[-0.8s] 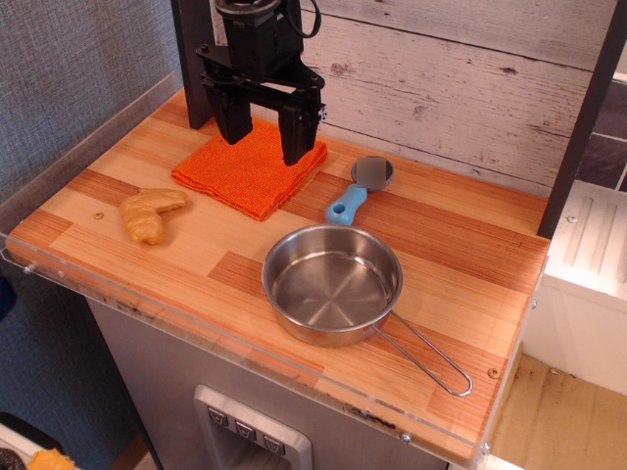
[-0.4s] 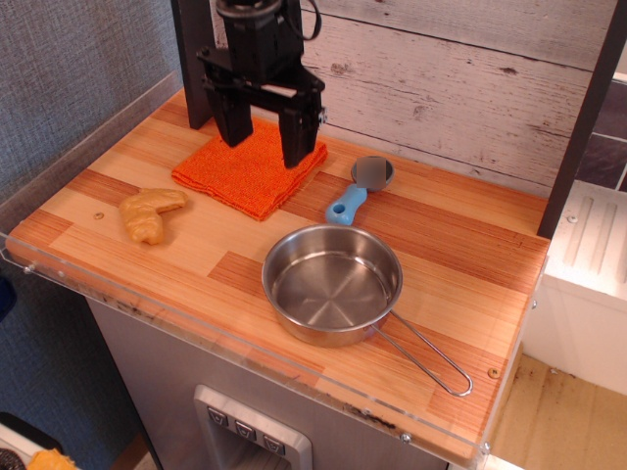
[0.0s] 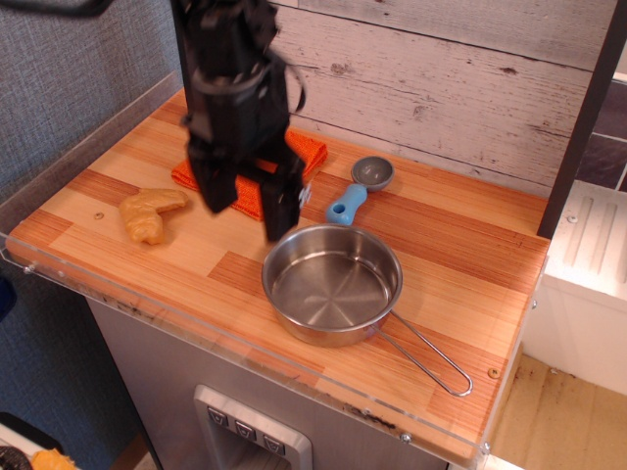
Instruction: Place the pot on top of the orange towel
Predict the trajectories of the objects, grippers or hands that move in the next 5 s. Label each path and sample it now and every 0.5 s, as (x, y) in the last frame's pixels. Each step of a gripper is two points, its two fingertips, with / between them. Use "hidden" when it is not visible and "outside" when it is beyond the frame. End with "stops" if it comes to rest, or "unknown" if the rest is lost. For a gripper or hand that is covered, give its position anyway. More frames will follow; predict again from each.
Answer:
steel pot with wire handle: (334, 287) (332, 287) (322, 265) (300, 210) (278, 155) (255, 130) (249, 143) (245, 153) stops
black robot gripper: (219, 210)/(276, 237) (237, 253)/(290, 287) (241, 259)/(287, 292) (227, 210)/(259, 230) (212, 160)/(231, 168) (196, 135)/(208, 136) (190, 142)/(204, 143) (178, 152)/(216, 153) (160, 139)/(219, 142) (160, 134)/(222, 147) (173, 140)/(227, 166)

